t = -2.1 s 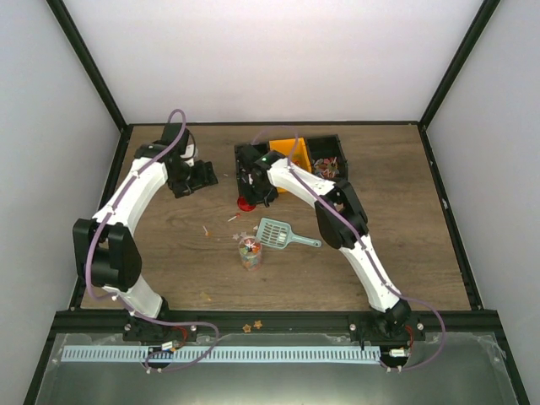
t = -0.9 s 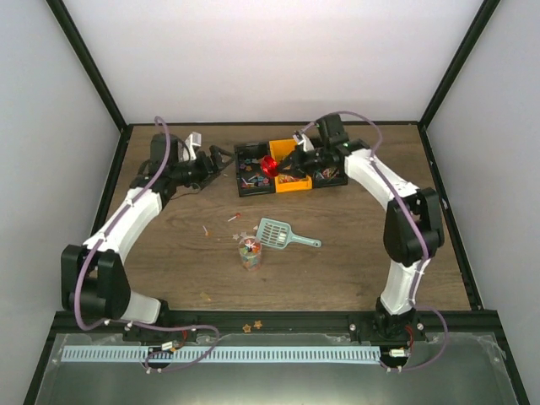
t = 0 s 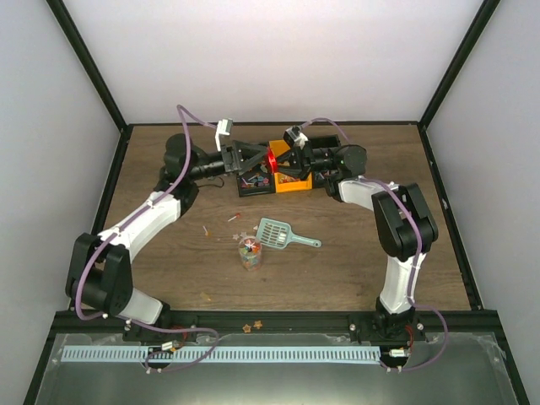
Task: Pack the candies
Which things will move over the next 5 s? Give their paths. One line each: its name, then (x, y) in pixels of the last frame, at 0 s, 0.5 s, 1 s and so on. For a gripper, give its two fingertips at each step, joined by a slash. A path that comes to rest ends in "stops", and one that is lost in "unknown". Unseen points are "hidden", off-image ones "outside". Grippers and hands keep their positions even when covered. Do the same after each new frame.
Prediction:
red jar lid: (271, 160) (270, 162) (269, 164) (268, 166) (267, 166) (265, 167) (257, 173) (246, 198) (256, 224) (255, 235) (250, 242)
robot's left gripper: (264, 155)/(267, 149) (266, 157)/(269, 151) (266, 159)/(269, 153) (265, 160)/(269, 155) (264, 160)/(268, 154) (262, 162)/(268, 155) (246, 170)/(259, 162) (236, 194)/(254, 189) (245, 218)/(266, 218) (246, 226)/(267, 229) (241, 235)/(263, 238)
robot's right gripper: (269, 165)/(269, 166) (269, 166)/(269, 166) (267, 166)/(267, 167) (267, 167)/(267, 167) (268, 164)/(267, 167) (297, 160)/(296, 166) (300, 166)/(300, 171) (300, 167)/(300, 172) stops

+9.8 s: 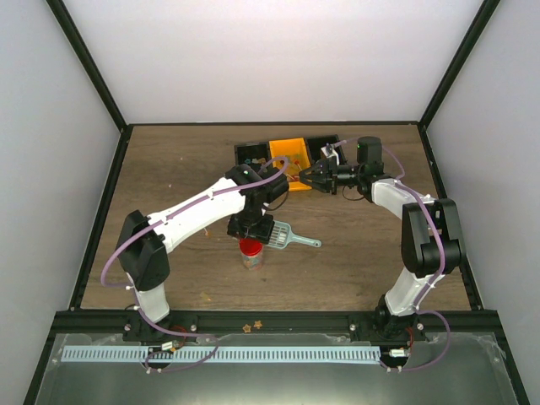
robot's left gripper: (242, 237)/(262, 242) (241, 237)/(263, 243) (240, 237)/(263, 243) (240, 237)/(264, 243) (244, 225)/(270, 233) (206, 184)/(234, 176) (200, 172)/(228, 163) (189, 204)/(215, 202) (197, 221)/(215, 227) (216, 235)/(232, 248) (191, 225)/(212, 227)
robot's right gripper: (300, 175)/(301, 179) (300, 175)/(301, 179) (300, 175)/(301, 179) (300, 175)/(301, 180) (300, 175)/(301, 180) (278, 193)/(280, 196) (285, 162)/(288, 165) (291, 183)/(296, 182) (305, 216)/(308, 214) (299, 219)/(304, 216) (253, 229)/(253, 229)

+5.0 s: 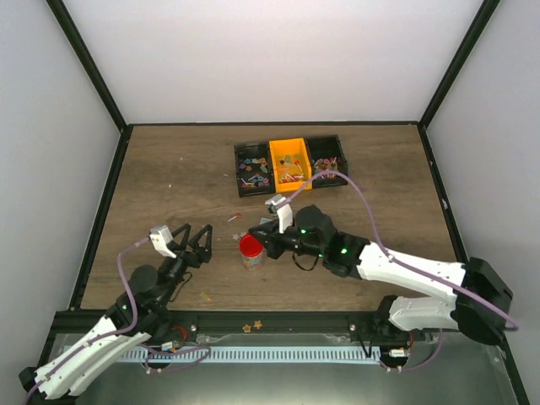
robot's left gripper: (190, 225)/(212, 227) (187, 227)/(210, 227) (188, 228)/(210, 228) (190, 230)/(213, 230) (194, 230)/(218, 233) (211, 226)/(231, 242) (226, 231)/(248, 247) (234, 232)/(257, 252) (236, 231)/(259, 251) (242, 233)/(265, 253) (244, 235)/(267, 255)
robot's right gripper: (251, 230)/(251, 229) (254, 231)/(255, 231) (255, 230)/(256, 230) (248, 237)/(249, 236) (251, 229)/(253, 227) (272, 226)/(279, 221) (276, 230)/(287, 223) (277, 231)/(291, 222) stops

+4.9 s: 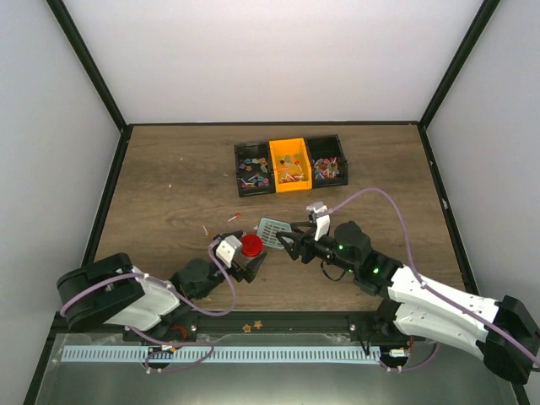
robot's left gripper: (244, 233)/(266, 253) (246, 244)/(265, 262) (244, 231)/(265, 248) (244, 244)/(264, 261) (244, 232)/(264, 249) (244, 238)/(264, 255) (245, 241)/(263, 257) (245, 241)/(265, 259) (248, 240)/(268, 259) (253, 240)/(268, 254) (252, 243)/(266, 257)

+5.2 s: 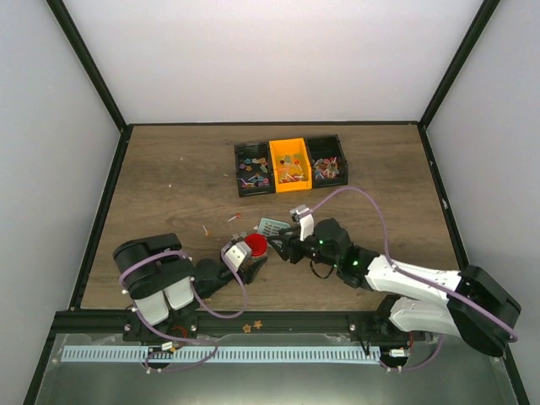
robot's right gripper: (268, 238)/(279, 231) (257, 232)/(265, 227) (255, 233)/(259, 231) (256, 236)/(261, 232) (255, 232)/(256, 232) (255, 238)/(256, 237) (264, 222)/(269, 219) (256, 229)/(259, 227) (255, 232)/(256, 231) (258, 233)/(258, 233) (262, 237)/(263, 236)

